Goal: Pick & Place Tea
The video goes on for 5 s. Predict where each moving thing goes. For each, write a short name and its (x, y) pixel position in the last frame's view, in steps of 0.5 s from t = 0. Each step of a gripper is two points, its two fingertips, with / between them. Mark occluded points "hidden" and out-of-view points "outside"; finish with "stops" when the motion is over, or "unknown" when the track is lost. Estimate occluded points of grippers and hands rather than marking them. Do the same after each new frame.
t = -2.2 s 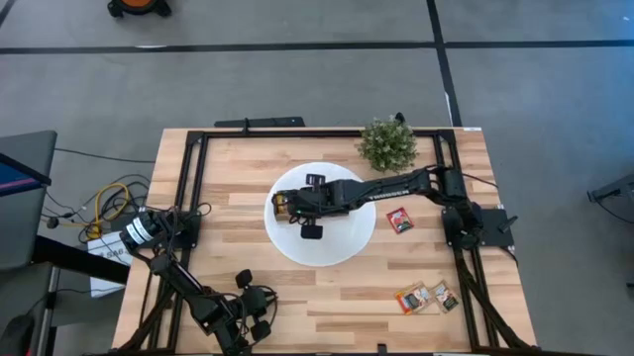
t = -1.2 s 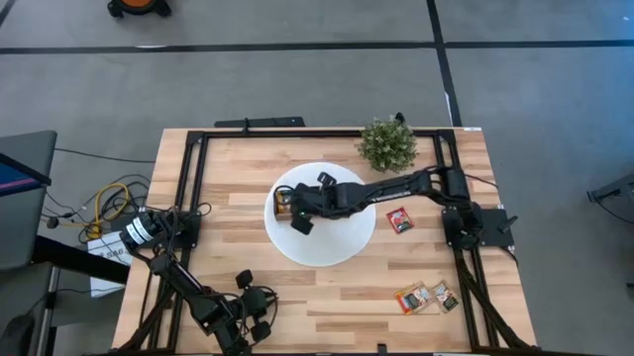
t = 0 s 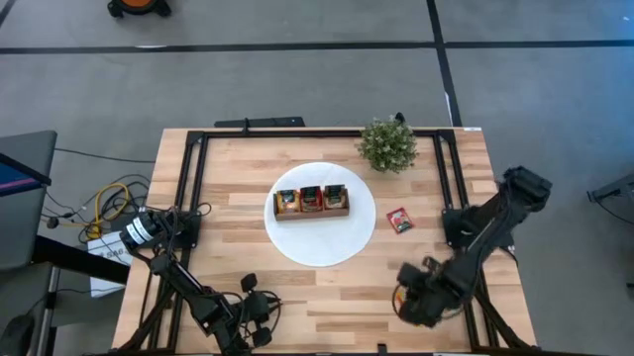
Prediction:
brown tea packet: hidden hidden hidden (350, 298) (349, 296) (345, 292) (333, 291) (320, 289) (328, 284) (339, 286) (339, 289)
yellow tea packet: (409, 300) (409, 300) hidden (364, 299) hidden hidden hidden (364, 299) stops
robot's left gripper: (282, 301)/(282, 305) (286, 301)/(287, 304) (292, 304)/(293, 307) (312, 295)/(313, 298) (317, 288)/(318, 291) (318, 289)/(319, 296) (322, 302)/(321, 314) (322, 301)/(322, 301) (326, 282)/(326, 282) (333, 288)/(333, 288) (330, 295)/(330, 295)
robot's right gripper: (407, 290)/(407, 290) (391, 302)/(391, 302) (350, 293)/(350, 292) (357, 313)/(355, 294) (343, 301)/(343, 291) (338, 298)/(338, 298) (323, 311)/(323, 311) (321, 307)/(322, 303) (331, 308)/(332, 293) (326, 296)/(329, 291) (326, 291)/(328, 288)

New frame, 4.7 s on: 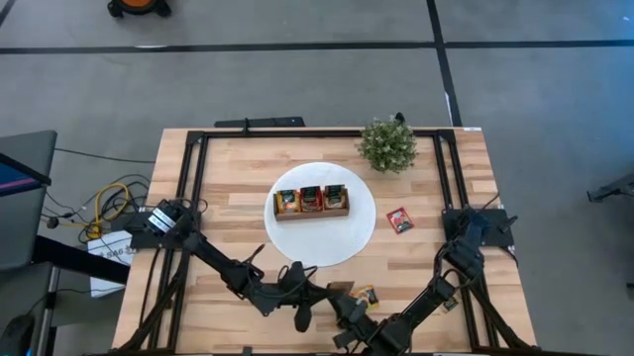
brown tea packet: (340, 289) (338, 288) (336, 288) (328, 301) (319, 314) (318, 313) hidden hidden hidden (335, 203) (335, 201)
robot's left gripper: (332, 292)/(332, 292) (328, 295)/(328, 295) (314, 299)/(314, 310) (307, 302)/(307, 315) (311, 304)/(311, 310) (309, 296)/(309, 296) (310, 291)/(310, 291) (309, 291)/(309, 293) (282, 272)/(285, 280) stops
robot's right gripper: (327, 294)/(330, 290) (326, 291)/(328, 289) (327, 294)/(327, 294) (323, 310)/(323, 309) (314, 320)/(314, 320) (322, 308)/(323, 301) (317, 298)/(319, 287) (320, 289)/(320, 289) (335, 246)/(335, 246) (333, 206)/(333, 206) (334, 201)/(334, 201)

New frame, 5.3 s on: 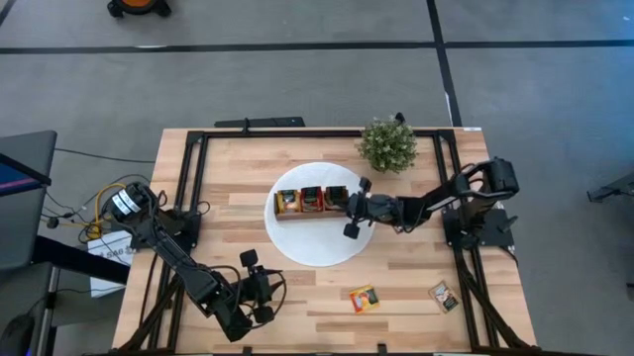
yellow tea packet: (364, 299) (364, 299) (364, 299) (364, 299) (363, 299) (361, 299) (356, 300) (359, 294) (350, 294) hidden hidden
robot's left gripper: (283, 272)/(285, 280) (283, 272)/(285, 280) (283, 272)/(286, 280) (295, 293)/(296, 302) (327, 308)/(327, 310) (344, 311)/(344, 311) (347, 306)/(347, 306) (330, 303)/(330, 304) (343, 280)/(344, 295) (352, 286)/(353, 295) (340, 278)/(340, 278)
robot's right gripper: (333, 203)/(334, 202) (336, 210)/(339, 198) (343, 239)/(344, 235) (372, 301)/(372, 296) (375, 301)/(383, 295) (366, 297)/(372, 293) (364, 296)/(365, 294) (365, 287)/(365, 287) (356, 292)/(356, 292) stops

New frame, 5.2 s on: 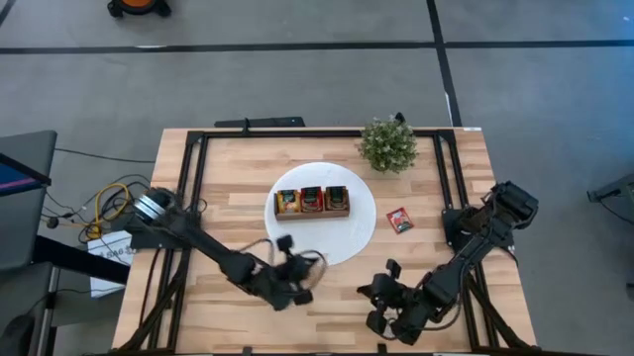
robot's left gripper: (320, 259)/(320, 259) (285, 214)/(285, 214) (289, 201)/(289, 201) (289, 199)/(289, 199) (289, 206)/(289, 207) (292, 201)/(294, 209) (298, 203)/(299, 206) (291, 191)/(293, 201) (292, 200)/(293, 202) (291, 204)/(291, 204) (286, 206)/(286, 206)
robot's right gripper: (359, 290)/(359, 290) (345, 296)/(345, 296) (338, 296)/(338, 296) (338, 297)/(338, 297) (338, 297)/(338, 297) (338, 297)/(338, 297) (338, 299)/(338, 299) (338, 301)/(338, 301) stops

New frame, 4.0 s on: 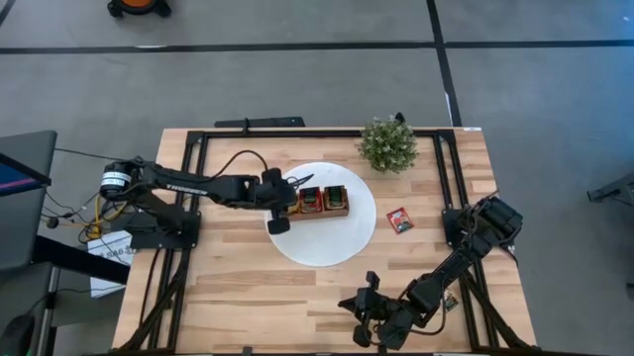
red tea packet: (399, 221) (399, 221) (399, 221) (399, 221) (399, 221) hidden hidden (364, 279) (360, 281) (358, 284) (357, 286)
robot's left gripper: (292, 200)/(293, 202) (291, 204)/(291, 204) (286, 206)/(286, 206) (287, 202)/(288, 207) (293, 219)/(295, 227) (290, 278)/(290, 281) (293, 285)/(294, 287) (297, 293)/(297, 294) (334, 313)/(334, 313) (348, 294)/(348, 295) (350, 291)/(350, 291)
robot's right gripper: (339, 303)/(339, 303) (340, 305)/(340, 305) (340, 305)/(340, 305) (340, 304)/(340, 304) (350, 293)/(350, 293) (401, 229)/(401, 229) (397, 214)/(397, 214) (358, 287)/(358, 287) (379, 283)/(380, 281) (368, 274)/(375, 267) (366, 285)/(369, 281)

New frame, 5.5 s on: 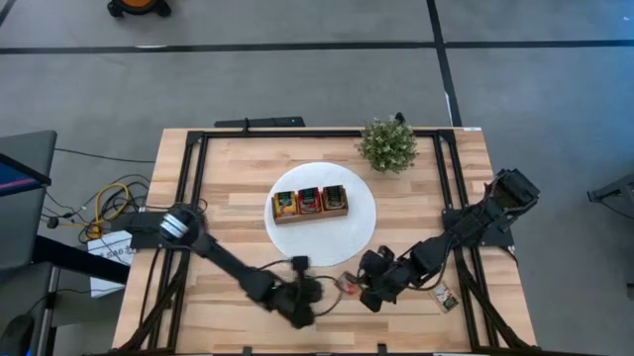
red tea packet: (349, 283) (333, 236) (322, 209) (318, 208) (314, 208) (312, 207) (311, 205) stops
robot's left gripper: (324, 286)/(324, 286) (269, 266)/(269, 266) stops
robot's right gripper: (360, 281)/(360, 281) (324, 224)/(324, 224) (319, 207)/(319, 207) (314, 202)/(314, 202) (318, 202)/(318, 202) (317, 209)/(317, 209) (315, 211)/(316, 208) (306, 212)/(307, 205) (303, 208)/(303, 208) stops

